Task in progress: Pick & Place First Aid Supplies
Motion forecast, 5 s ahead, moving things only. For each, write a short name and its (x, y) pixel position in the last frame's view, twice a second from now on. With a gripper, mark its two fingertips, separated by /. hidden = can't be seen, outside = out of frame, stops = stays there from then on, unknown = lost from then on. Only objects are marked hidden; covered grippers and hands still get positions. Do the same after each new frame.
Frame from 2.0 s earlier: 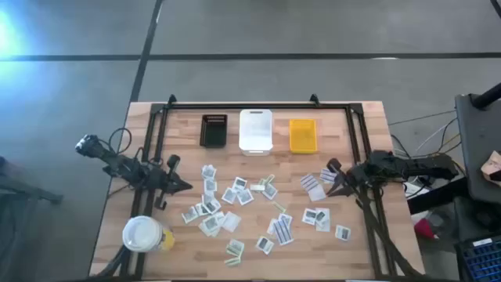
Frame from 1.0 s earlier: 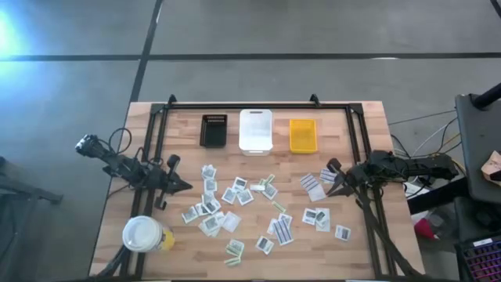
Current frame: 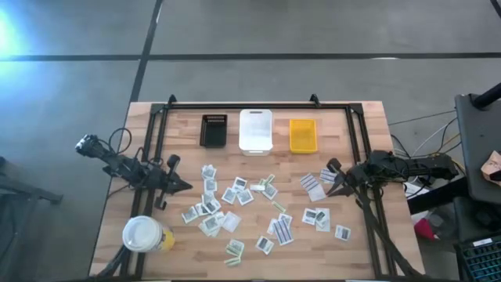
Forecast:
robot's left gripper: (195, 190)/(195, 190) (195, 190)/(195, 190) (195, 190)/(195, 190) (195, 190)/(195, 190) (195, 187)/(195, 187) (196, 169)/(196, 169) (196, 168)/(196, 168) (193, 156)/(195, 162) (187, 146)/(190, 152) (183, 139)/(186, 146) (190, 137)/(195, 143)
robot's right gripper: (328, 197)/(328, 196) (328, 197)/(328, 196) (328, 197)/(328, 196) (328, 197)/(328, 196) (328, 197)/(328, 196) (331, 195)/(330, 194) (333, 193)/(332, 192) (333, 193)/(332, 192) (325, 180)/(325, 179) stops

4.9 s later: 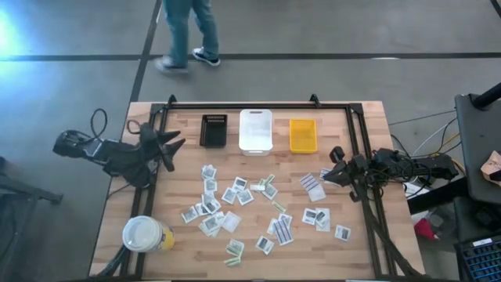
small white sachet: (209, 172) (209, 172) (209, 172) (209, 172) (209, 172) (210, 173) (212, 177) (213, 183) (215, 188) stops
small white sachet: (211, 185) (211, 185) (211, 185) (211, 185) (211, 185) (211, 185) (211, 188) (212, 191) (214, 195) stops
robot's left gripper: (186, 135)/(191, 142) (201, 146)/(206, 151) (203, 154)/(208, 159) (202, 161)/(207, 165) (204, 164)/(209, 168) (205, 167)/(210, 171) (208, 170)/(210, 172) (210, 176)/(210, 177) (209, 181)/(211, 183) stops

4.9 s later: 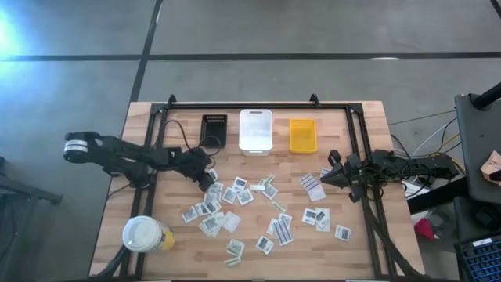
small white sachet: (215, 188) (215, 192) (215, 194) (217, 191) (220, 180) (220, 162) (217, 139) (214, 127) (211, 128) (213, 133) (213, 135)
robot's left gripper: (212, 180)/(214, 183) (212, 187)/(214, 190) (209, 191)/(209, 191) (213, 187)/(213, 187) (215, 177)/(215, 177) (215, 160)/(215, 160) (206, 130)/(206, 130) (208, 128)/(208, 128) (206, 127)/(207, 127) (207, 118)/(211, 121) (216, 120)/(219, 124)
robot's right gripper: (321, 182)/(320, 181) (321, 182)/(320, 181) (320, 180)/(320, 179) (320, 180)/(320, 179) (320, 180)/(320, 179) (320, 180)/(320, 179) (320, 178)/(319, 177) (317, 167)/(317, 166) (317, 164)/(317, 163) (321, 159)/(320, 154) (332, 157)/(333, 153)

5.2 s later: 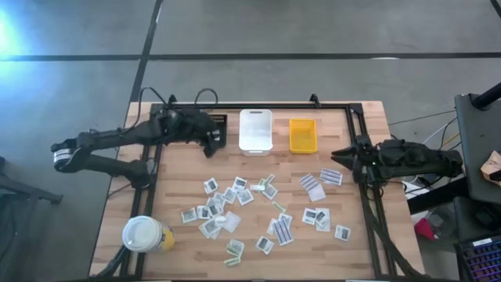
robot's left gripper: (219, 131)/(221, 136) (224, 162)/(225, 167) (221, 172)/(222, 177) (222, 175)/(222, 180) (220, 165)/(222, 170) (216, 156)/(217, 161) stops
robot's right gripper: (330, 159)/(331, 156) (320, 174)/(321, 171) (324, 196)/(326, 194) (325, 192)/(327, 190) (322, 186)/(324, 182) (324, 184)/(326, 177) (323, 185)/(325, 179) (320, 179)/(324, 174) (322, 178)/(323, 176) (323, 177)/(323, 177) (313, 176)/(313, 176)

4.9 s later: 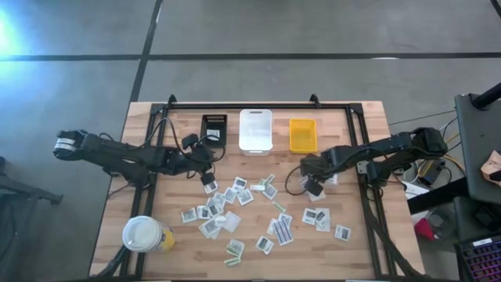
blue-striped bandage packet: (327, 177) hidden hidden (259, 128) hidden hidden hidden (257, 141) stops
robot's left gripper: (214, 153)/(216, 157) (209, 145)/(212, 149) (203, 131)/(205, 135) (197, 129)/(200, 133) (197, 136)/(200, 139) (200, 140)/(202, 144) (203, 148)/(205, 152) (205, 161)/(207, 164) (200, 173)/(203, 177) (197, 180)/(200, 182) (201, 180)/(205, 182)
robot's right gripper: (316, 176)/(316, 176) (300, 168)/(300, 168) (268, 148)/(268, 148) (253, 132)/(253, 132) (250, 137)/(250, 137) (252, 140)/(252, 140) (256, 138)/(257, 136) (261, 139)/(263, 133) (271, 152)/(272, 148) (282, 159)/(283, 156) (285, 161)/(286, 159)

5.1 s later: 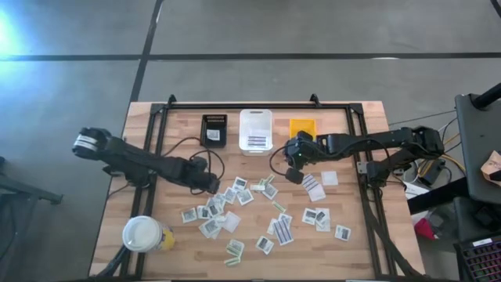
robot's left gripper: (202, 181)/(206, 182) (203, 181)/(207, 182) (203, 182)/(207, 184) (204, 184)/(205, 185) (205, 185)/(205, 185) (205, 173)/(205, 173) (201, 146)/(201, 146) (206, 121)/(206, 121) (210, 123)/(210, 123) (210, 129)/(210, 129) (208, 129)/(211, 130)
robot's right gripper: (285, 161)/(286, 159) (284, 161)/(285, 158) (283, 160)/(284, 158) (283, 160)/(284, 158) (283, 160)/(284, 158) (283, 167)/(283, 165) (283, 173)/(283, 170) (284, 174)/(284, 171) (284, 167)/(285, 164) (289, 167)/(289, 165) (299, 168)/(300, 166)

